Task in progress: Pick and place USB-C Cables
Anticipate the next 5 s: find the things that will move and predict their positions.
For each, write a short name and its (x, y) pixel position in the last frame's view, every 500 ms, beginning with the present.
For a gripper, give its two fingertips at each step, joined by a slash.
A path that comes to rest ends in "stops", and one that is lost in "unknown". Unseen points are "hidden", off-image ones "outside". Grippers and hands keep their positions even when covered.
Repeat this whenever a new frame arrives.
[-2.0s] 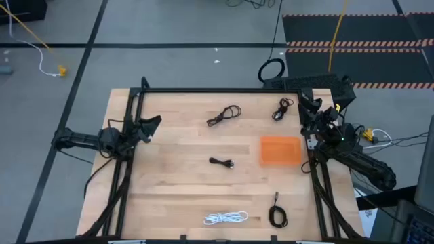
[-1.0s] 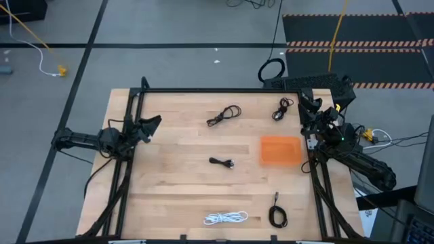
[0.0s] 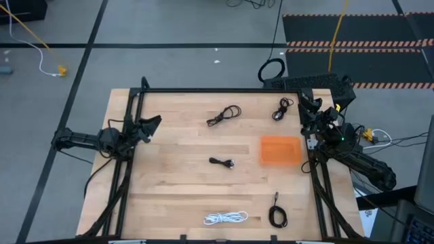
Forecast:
robot's right gripper: (298, 104)/(299, 98) (298, 104)/(299, 98) (299, 103)/(300, 98) (300, 103)/(300, 98) (294, 99)/(295, 94) (281, 93)/(284, 88) (273, 84)/(279, 81) (268, 83)/(273, 81) (271, 89)/(278, 87) (270, 102)/(280, 100) (272, 106)/(283, 108)

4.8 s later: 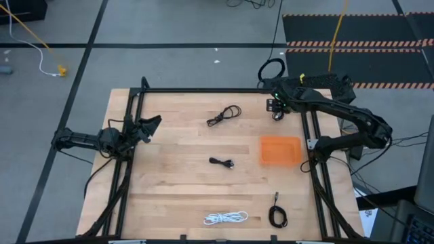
compact bundled black cable: (283, 109) (283, 109) hidden hidden hidden (255, 116) (267, 142) (276, 152) (277, 157) stops
robot's right gripper: (275, 105)/(285, 106) (272, 110)/(282, 111) (275, 114)/(285, 116) (279, 114)/(280, 114) (267, 106)/(267, 106) (253, 125)/(253, 125) (275, 154)/(275, 154) (283, 156)/(284, 154) (280, 157)/(284, 152) (269, 152)/(273, 148) (258, 145)/(258, 140)

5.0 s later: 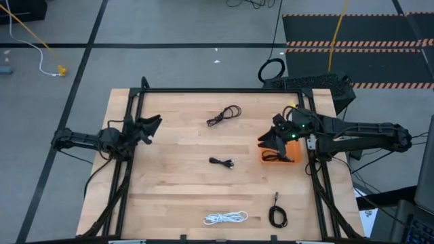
long looped black cable: (224, 115) (224, 115) (224, 115) (224, 115) (224, 115) (224, 115) (224, 114) (222, 113) (226, 114) (235, 118) (240, 109)
robot's left gripper: (160, 115)/(161, 119) (160, 118)/(160, 121) (164, 118)/(163, 124) (188, 120)/(190, 126) (201, 121)/(204, 128) (205, 123)/(208, 129) (209, 121)/(212, 127) (209, 120)/(212, 125) (210, 123)/(210, 123) (223, 130)/(223, 130) (233, 123)/(233, 123)
robot's right gripper: (258, 145)/(258, 140) (254, 132)/(255, 126) (255, 125)/(255, 118) (253, 125)/(253, 118) (250, 126)/(251, 119) (246, 128)/(246, 121) (241, 131)/(243, 124) (241, 131)/(242, 124) (241, 131)/(242, 124) (242, 133)/(243, 125) (241, 126)/(242, 119)

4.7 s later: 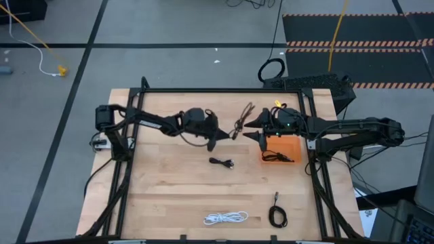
long looped black cable: (241, 121) (240, 100) (241, 108) (241, 115) (241, 120) (241, 121) (240, 124) (239, 126) (248, 131) (261, 135) (275, 138)
robot's left gripper: (229, 136)/(229, 136) (232, 122)/(232, 122) (230, 134)/(230, 134) (230, 143)/(230, 143) (230, 140)/(230, 140) (230, 147)/(230, 147) (229, 150)/(229, 150) (229, 139)/(230, 146) (224, 129)/(227, 139) stops
robot's right gripper: (242, 133)/(244, 126) (241, 123)/(243, 116) (251, 117)/(250, 111) (245, 116)/(243, 112) (246, 121)/(243, 116) (249, 119)/(245, 113) (247, 115)/(246, 114) (244, 116)/(244, 116) (253, 118)/(253, 117) (266, 120)/(266, 120) (281, 128)/(282, 128)

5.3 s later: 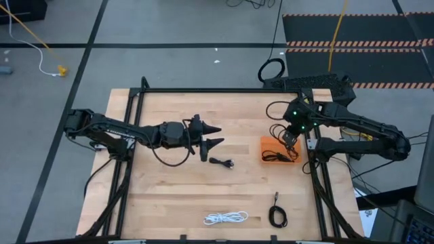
bundled white cable: (226, 218) (226, 218) (226, 218) (226, 218) (226, 218) (226, 218) (226, 218) (227, 217) (228, 209) (231, 193) (226, 159)
robot's left gripper: (221, 129)/(224, 138) (218, 137)/(221, 145) (215, 166)/(216, 174) (207, 193)/(206, 202) (208, 204)/(207, 214) (213, 206)/(212, 216) (212, 213)/(212, 223) (212, 211)/(212, 221) (211, 210)/(211, 211) (216, 200)/(217, 201) (212, 169)/(213, 170)
robot's right gripper: (285, 132)/(285, 131) (281, 138)/(285, 131) (267, 138)/(270, 132) (258, 150)/(260, 144) (252, 167)/(254, 160) (251, 174)/(253, 166) (251, 176)/(253, 168) (251, 176)/(252, 169) (251, 176)/(252, 169) (251, 176)/(252, 169) (244, 167)/(245, 158)

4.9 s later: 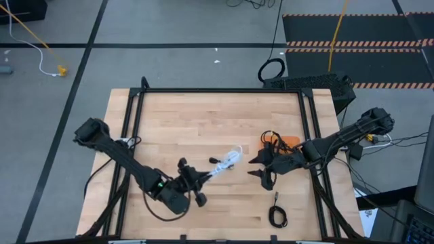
bundled white cable: (226, 162) (228, 148) (230, 150) (233, 149) (235, 150) (240, 148) (258, 149) (275, 150) (281, 150) stops
robot's left gripper: (212, 173)/(212, 173) (216, 159)/(217, 160) (218, 161)/(219, 162) (222, 162)/(223, 163) (225, 162)/(227, 165) (222, 164)/(224, 171) (218, 163)/(220, 170) (217, 159)/(219, 166) (215, 158)/(217, 165) (218, 149)/(221, 154) (213, 155)/(215, 160)
robot's right gripper: (248, 172)/(249, 163) (236, 159)/(237, 146) (234, 150)/(235, 137) (234, 147)/(235, 139) (234, 144)/(235, 143) (238, 137)/(239, 136) (260, 125)/(261, 124) (281, 141)/(281, 140) (280, 145)/(282, 140) (266, 147)/(269, 141) (260, 156)/(262, 149)

